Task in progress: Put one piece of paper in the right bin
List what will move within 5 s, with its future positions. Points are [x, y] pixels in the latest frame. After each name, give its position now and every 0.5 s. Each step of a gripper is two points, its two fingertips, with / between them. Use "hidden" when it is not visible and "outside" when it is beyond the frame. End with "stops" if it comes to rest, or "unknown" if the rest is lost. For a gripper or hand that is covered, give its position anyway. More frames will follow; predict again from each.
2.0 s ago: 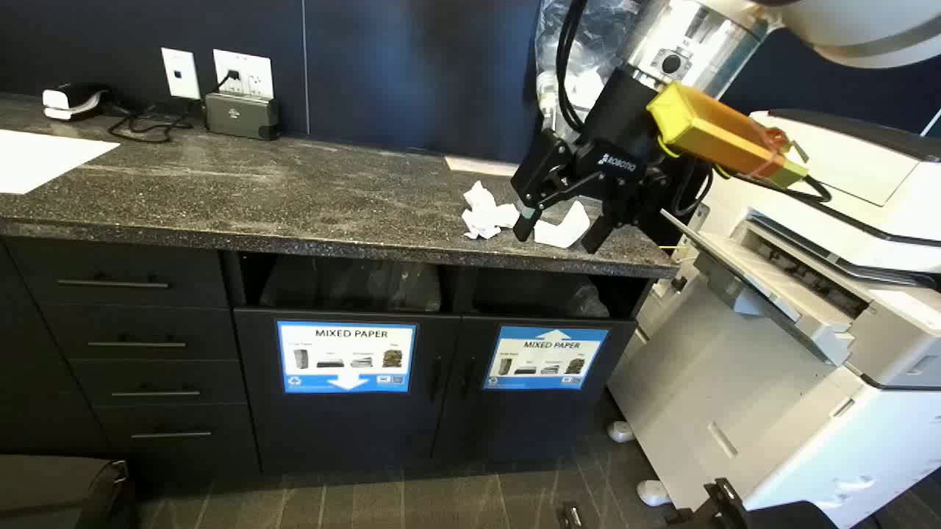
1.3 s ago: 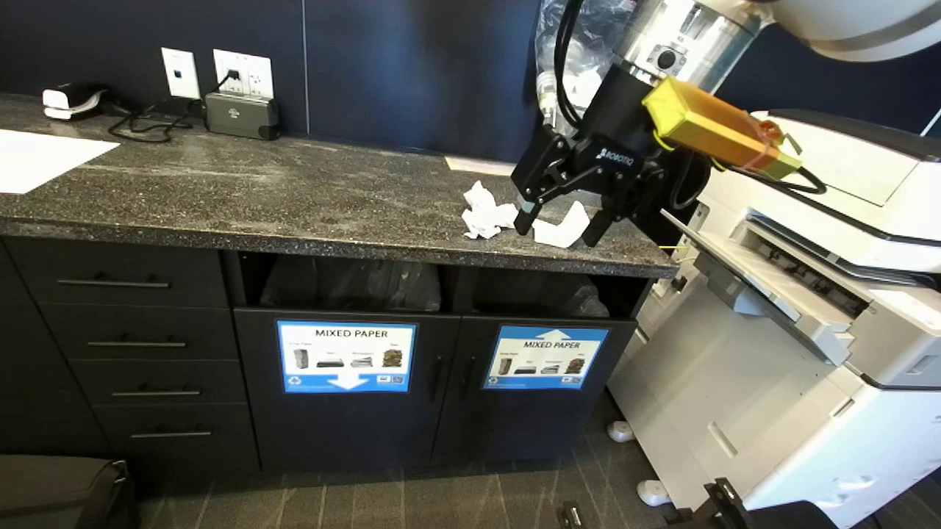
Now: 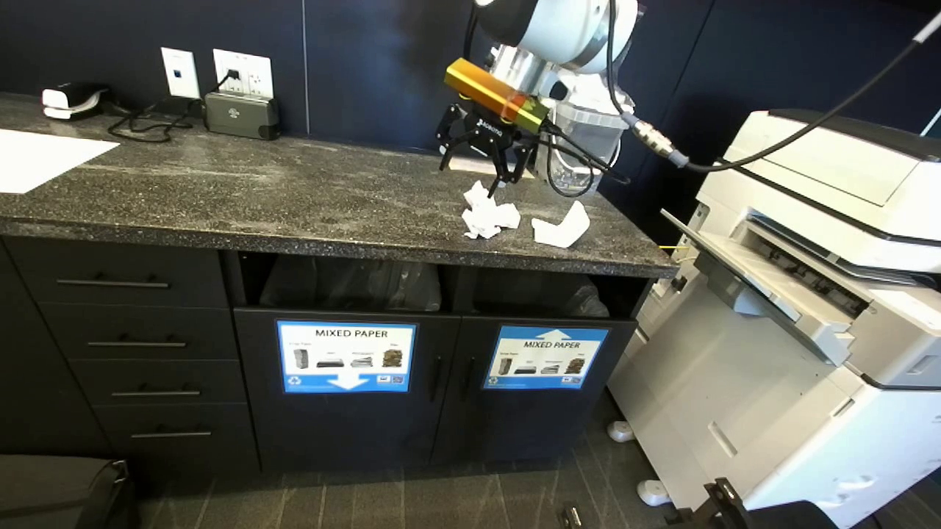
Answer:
crumpled white paper: [481, 223] [481, 223] [481, 223] [483, 223] [485, 223] [488, 226] [489, 228] [501, 234] [525, 257] [552, 298] [580, 340]
gripper: [490, 196]/[446, 171] [496, 206]/[459, 185] [491, 217]/[457, 198] [497, 229]/[466, 211] [504, 234]/[473, 217] [498, 237]/[479, 227] [495, 236]/[482, 229] [504, 240]/[491, 234] [528, 257]/[512, 251] [537, 285]/[519, 278] [568, 341]/[547, 335]

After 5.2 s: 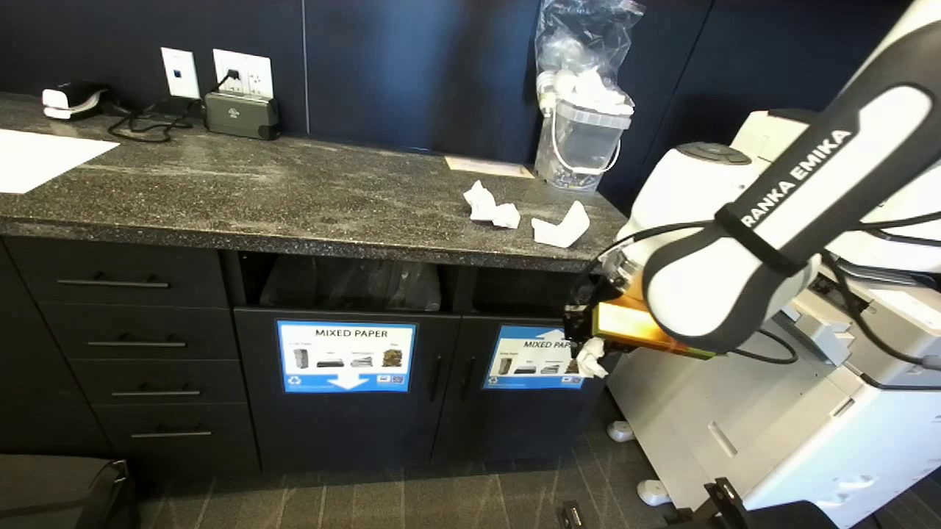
crumpled white paper: [591, 357] [588, 338] [585, 318] [569, 320] [561, 315] [560, 304] [556, 298] [549, 295] [544, 296] [538, 302] [532, 306]
gripper: [595, 357]/[574, 353] [618, 308]/[599, 308] [593, 296]/[576, 295] [570, 329]/[555, 330] [563, 324]/[549, 326] [561, 309]/[548, 310] [558, 283]/[546, 285] [550, 290]/[538, 292] [546, 292]/[534, 293] [544, 296]/[533, 298] [551, 296]/[527, 299]

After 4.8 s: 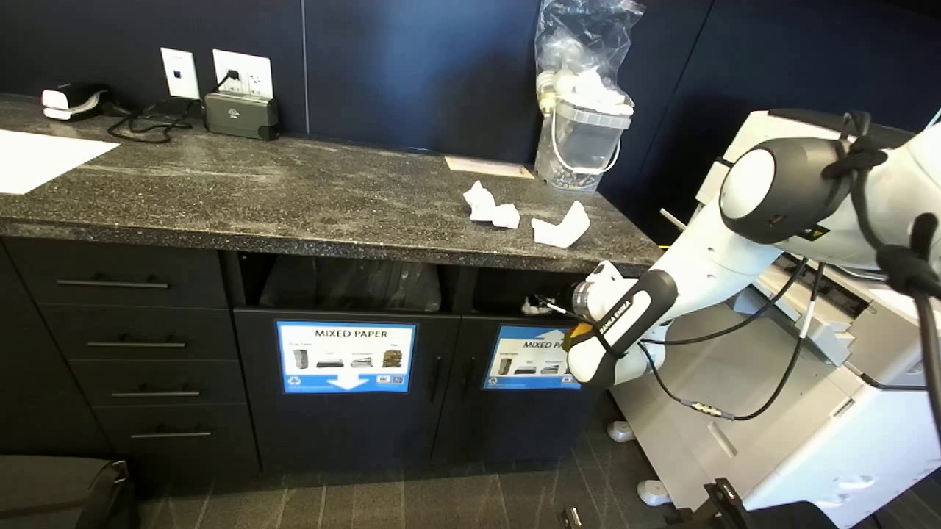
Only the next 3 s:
gripper: [547, 297]/[529, 299] [555, 296]/[527, 299] [569, 304]/[539, 306] [592, 305]/[559, 309] [615, 297]/[580, 306] [643, 323]/[604, 332] [720, 335]/[674, 345]

